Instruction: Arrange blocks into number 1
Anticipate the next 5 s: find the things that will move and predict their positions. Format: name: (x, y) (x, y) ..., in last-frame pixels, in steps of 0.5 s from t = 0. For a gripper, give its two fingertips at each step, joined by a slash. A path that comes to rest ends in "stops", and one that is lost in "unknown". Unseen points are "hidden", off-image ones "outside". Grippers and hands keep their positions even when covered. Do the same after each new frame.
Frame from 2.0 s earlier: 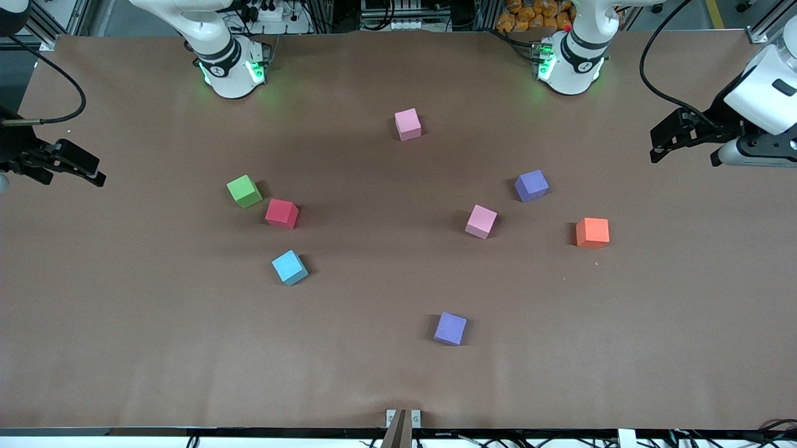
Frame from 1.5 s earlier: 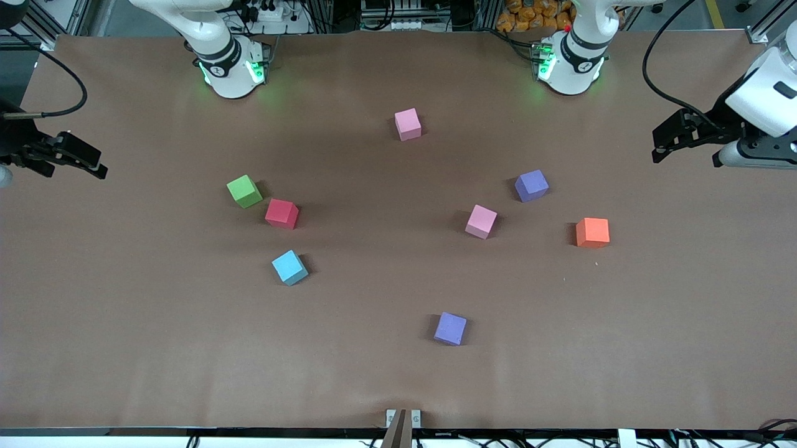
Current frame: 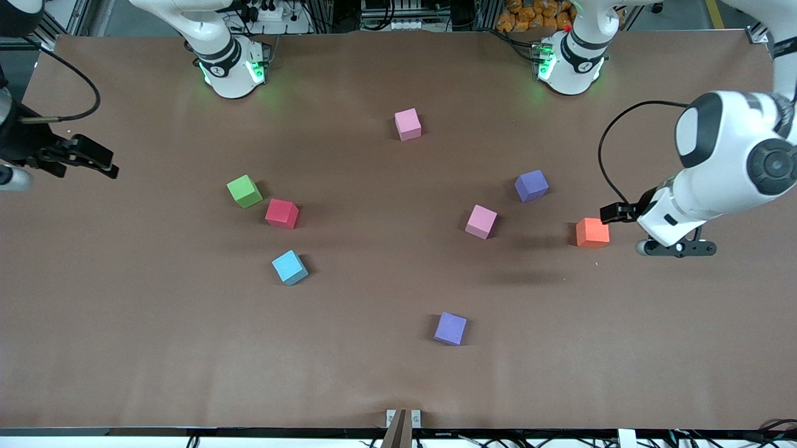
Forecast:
orange cube: (593, 233) (593, 233) (593, 233) (593, 233) (593, 233) (590, 232) (587, 232) (591, 236) (545, 221) hidden (416, 190)
robot's left gripper: (604, 222)/(644, 222) (585, 228)/(620, 228) (595, 240)/(629, 238) (589, 243)/(623, 240) (577, 239)/(609, 236) (573, 235)/(606, 233) (573, 234)/(602, 233) (581, 239)/(603, 240) (538, 229)/(561, 230) (452, 208)/(474, 205) (398, 194)/(418, 189)
robot's right gripper: (70, 174)/(118, 175) (145, 184)/(191, 178) (209, 203)/(249, 194) (233, 235)/(268, 224) (240, 257)/(274, 246) (248, 267)/(282, 256) (261, 269)/(293, 258) (273, 268)/(304, 255) (276, 272)/(304, 258) (279, 274)/(296, 264) (272, 273)/(291, 264)

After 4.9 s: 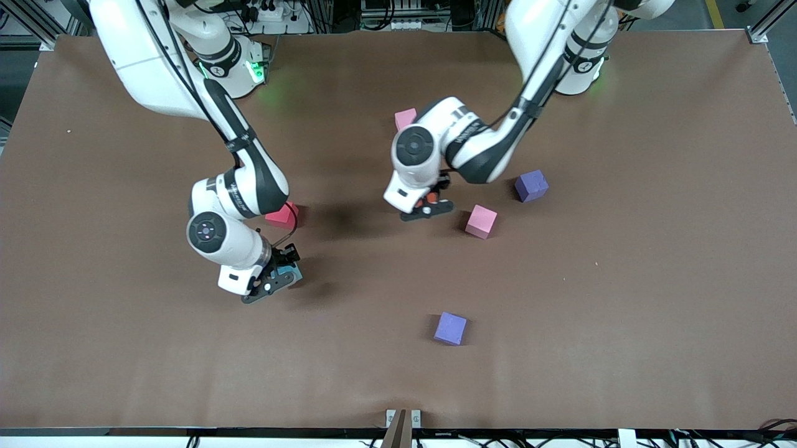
orange cube: (426, 193) (392, 182) (369, 175) stops
light blue cube: (285, 270) (273, 261) (261, 252) (255, 241) (272, 227) (288, 221) (287, 222) (284, 224) (281, 226) (282, 229) (296, 233)
robot's left gripper: (411, 196)/(431, 191) (366, 187)/(386, 185) (352, 175)/(372, 176) (354, 177)/(374, 178) (346, 177)/(378, 178) (354, 168)/(385, 162) (385, 143)/(414, 133) (394, 137)/(421, 123) (393, 131)/(420, 118) (393, 129)/(419, 117) (392, 125)/(409, 118)
robot's right gripper: (274, 274)/(292, 265) (264, 263)/(284, 255) (247, 251)/(268, 245) (241, 237)/(263, 233) (260, 224)/(283, 221) (278, 218)/(300, 216) (277, 218)/(299, 217) (275, 220)/(297, 219) (269, 223)/(291, 223) (270, 225)/(292, 225) (287, 230)/(308, 229)

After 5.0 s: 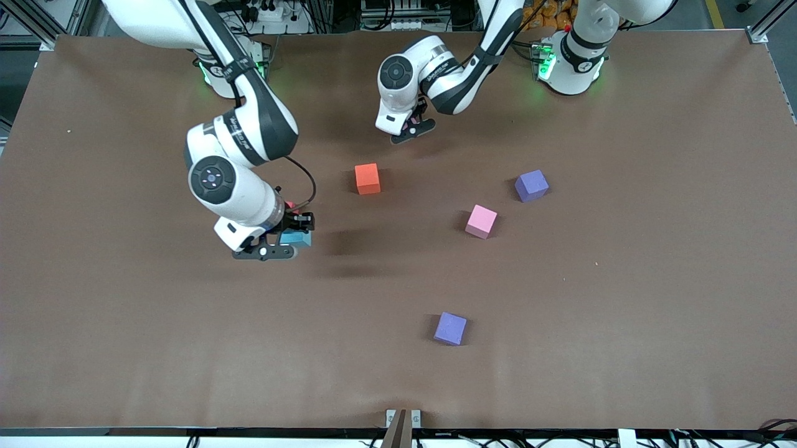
pink cube: (405, 121) (386, 127) (379, 140) (372, 153) (371, 155) stops
robot's left gripper: (393, 125)/(410, 118) (367, 133)/(385, 127) (358, 143)/(376, 138) (362, 153)/(381, 151) (361, 153)/(380, 152) (359, 155)/(378, 154) (358, 159)/(377, 157) (354, 162)/(384, 160) (353, 151)/(384, 150) (375, 169)/(409, 164) (443, 219)/(479, 214)

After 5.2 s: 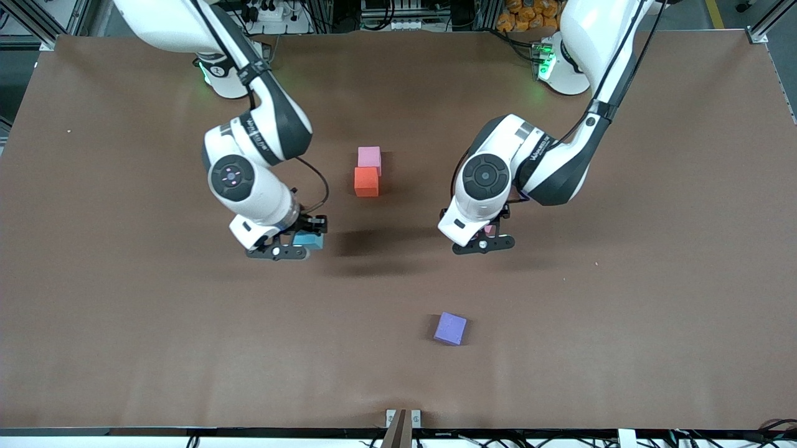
light blue cube: (309, 234) (344, 223) (360, 215) (362, 209) stops
pink cube: (481, 221) (481, 221) (481, 221) hidden hidden (481, 221) (481, 221) (481, 221) (481, 221) (478, 220) (459, 212)
robot's left gripper: (454, 223)/(490, 218) (457, 222)/(492, 217) (456, 229)/(490, 228) (472, 232)/(506, 240) (460, 221)/(492, 233) (461, 214)/(491, 228) (464, 212)/(493, 226) (465, 211)/(495, 224) (465, 210)/(493, 223) (465, 216)/(486, 221) (443, 217)/(464, 220)
robot's right gripper: (299, 232)/(320, 232) (335, 221)/(355, 221) (349, 215)/(369, 214) (351, 211)/(370, 209) (353, 209)/(372, 208) (354, 205)/(372, 204) (356, 202)/(374, 202) (355, 201)/(374, 201) (346, 204)/(378, 204) (311, 222)/(346, 225) (265, 224)/(300, 226)

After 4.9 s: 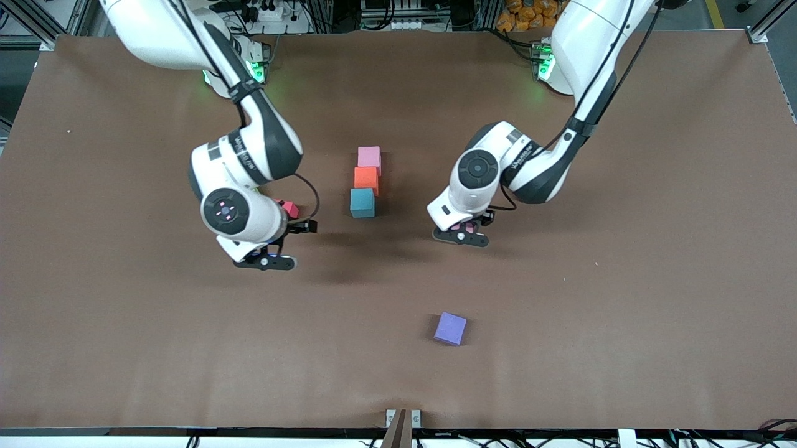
pink cube: (468, 220) (434, 191) (394, 141) (376, 115) (373, 118) (371, 124) (372, 133) (372, 138) stops
red cube: (281, 214) (281, 214) (281, 214) (281, 214) (281, 214) (282, 214) (286, 219) (297, 228) (300, 229) (307, 233) (316, 235)
robot's left gripper: (450, 220)/(471, 224) (421, 189)/(441, 191) (382, 132)/(402, 133) (363, 108)/(382, 107) (357, 109)/(376, 108) (360, 122)/(379, 121) (363, 129)/(381, 130) (364, 133)/(383, 133) (364, 138)/(383, 138) stops
robot's right gripper: (272, 226)/(308, 228) (263, 218)/(298, 221) (256, 218)/(289, 222) (255, 217)/(287, 221) (259, 215)/(291, 219) (265, 215)/(294, 219) (272, 218)/(292, 220) (284, 230)/(305, 231) (286, 231)/(307, 233) (293, 234)/(315, 235) (304, 237)/(326, 238)

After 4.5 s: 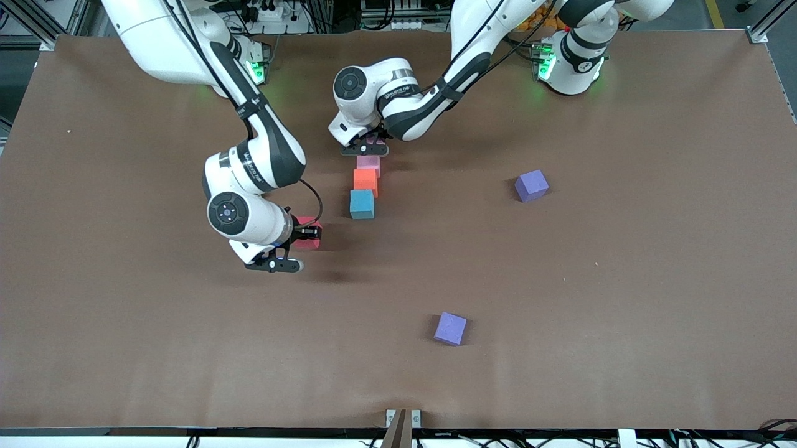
red cube: (306, 233) (315, 235) (324, 237) (330, 239) (330, 239) (339, 234) (353, 231) (358, 228) stops
robot's left gripper: (362, 139)/(381, 139) (361, 140)/(380, 140) (351, 137)/(381, 138) (353, 139)/(385, 139) (383, 168)/(416, 166) (443, 217)/(480, 215) (498, 244)/(536, 237) (559, 261)/(598, 254) (565, 260)/(605, 252) (583, 245)/(625, 240) (595, 207)/(640, 200)
robot's right gripper: (293, 234)/(314, 235) (304, 236)/(326, 238) (315, 238)/(336, 240) (316, 240)/(337, 241) (316, 240)/(338, 241) (325, 235)/(347, 236) (339, 233)/(360, 233) (346, 229)/(367, 228) stops

